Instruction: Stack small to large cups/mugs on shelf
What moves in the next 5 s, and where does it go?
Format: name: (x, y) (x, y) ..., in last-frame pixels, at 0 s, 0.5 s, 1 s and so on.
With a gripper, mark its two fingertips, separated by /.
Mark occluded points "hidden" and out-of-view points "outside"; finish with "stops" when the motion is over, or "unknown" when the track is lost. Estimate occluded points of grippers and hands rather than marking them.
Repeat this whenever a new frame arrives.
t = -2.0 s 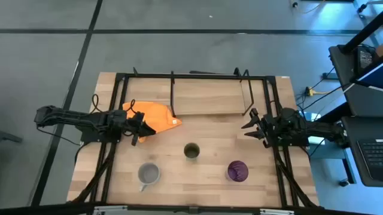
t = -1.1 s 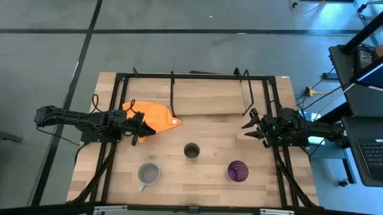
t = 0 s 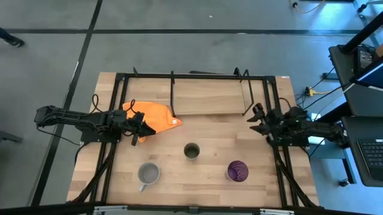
robot's right gripper: (251, 127)/(248, 121) (270, 109)/(268, 102) (248, 103)/(248, 98) (253, 97)/(252, 93) (257, 90)/(252, 88) (243, 123)/(242, 118) (256, 144)/(256, 139) (249, 162)/(250, 156) (243, 171)/(245, 164) (239, 170)/(241, 164) (235, 170)/(237, 164)

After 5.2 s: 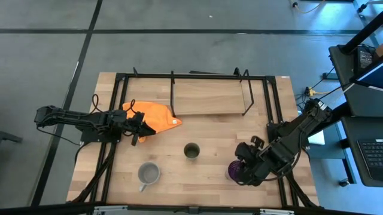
purple ribbed cup: (237, 171) (237, 171) (237, 171) (237, 171) (237, 169) (235, 166) (231, 156) (230, 134) (230, 113) (231, 98) (233, 91)
robot's right gripper: (239, 163)/(242, 157) (243, 167)/(245, 160) (240, 166)/(243, 160) (240, 164)/(243, 159) (239, 161)/(241, 158) (239, 160)/(239, 159) (235, 151)/(235, 151) (234, 126)/(234, 126) (235, 107)/(236, 107) (238, 92)/(238, 92) (239, 83)/(239, 83)

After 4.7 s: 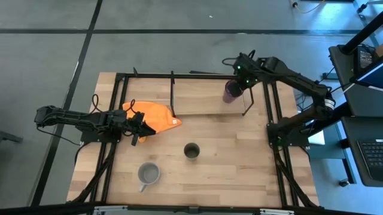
robot's right gripper: (238, 85)/(239, 85) (238, 82)/(238, 82) (238, 84)/(238, 84) (236, 85)/(240, 82) (233, 83)/(238, 79) (225, 102)/(229, 97) (213, 129)/(216, 123) (202, 146)/(204, 141) (196, 151)/(198, 145) (194, 150)/(196, 144) (193, 147)/(195, 141)

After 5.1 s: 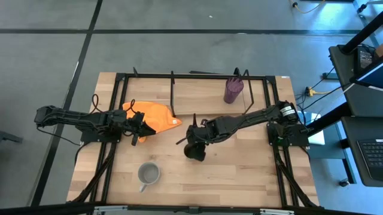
small olive green cup: (191, 152) (194, 150) (196, 149) (197, 131) (199, 111) (205, 93) (209, 91) stops
robot's left gripper: (156, 132)/(156, 133) (156, 132)/(156, 133) (156, 132)/(156, 133) (156, 132)/(156, 133) (156, 132)/(156, 133) (156, 132)/(156, 133) (156, 132)/(156, 133) (156, 132)/(156, 133) (158, 121)/(158, 122) stops
robot's right gripper: (194, 146)/(196, 140) (197, 145)/(199, 140) (198, 144)/(198, 143) (195, 134)/(195, 134) (201, 105)/(201, 105) (208, 86)/(209, 86) (212, 83)/(212, 83) stops

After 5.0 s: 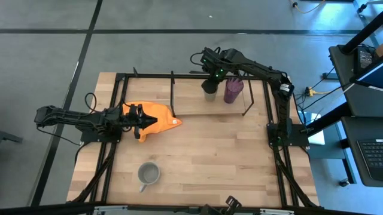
robot's left gripper: (158, 119)/(158, 121) (158, 119)/(158, 120) (156, 116)/(156, 117) (152, 103)/(152, 104) (151, 113)/(151, 114) (140, 139)/(141, 140) (136, 165)/(138, 166) (136, 172)/(140, 173) (139, 168)/(142, 170) (142, 163)/(145, 165) (141, 164)/(144, 166)
robot's right gripper: (212, 84)/(213, 83) (213, 83)/(215, 81) (208, 75)/(210, 73) (205, 67)/(207, 65) stops

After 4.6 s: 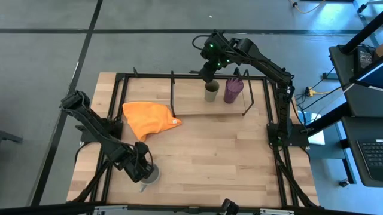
gray mug: (148, 175) (149, 175) (149, 171) (151, 156) (158, 135) (171, 121) (180, 106) (187, 96) stops
robot's left gripper: (142, 163)/(145, 165) (141, 164)/(144, 166) (142, 165)/(143, 165) (143, 151)/(143, 152) (149, 128)/(149, 128) (162, 113)/(162, 113) (174, 95)/(174, 96) (180, 88)/(180, 88) (184, 86)/(184, 86) (180, 87)/(181, 87) (181, 88)/(181, 89)
robot's right gripper: (204, 69)/(205, 66) (204, 69)/(206, 67) (203, 69)/(205, 66) (212, 71)/(214, 68) (212, 74)/(214, 71) (213, 78)/(216, 76) (211, 84)/(213, 81) (220, 79)/(223, 76) (223, 79)/(226, 77) (226, 79)/(229, 77) (226, 79)/(229, 77)

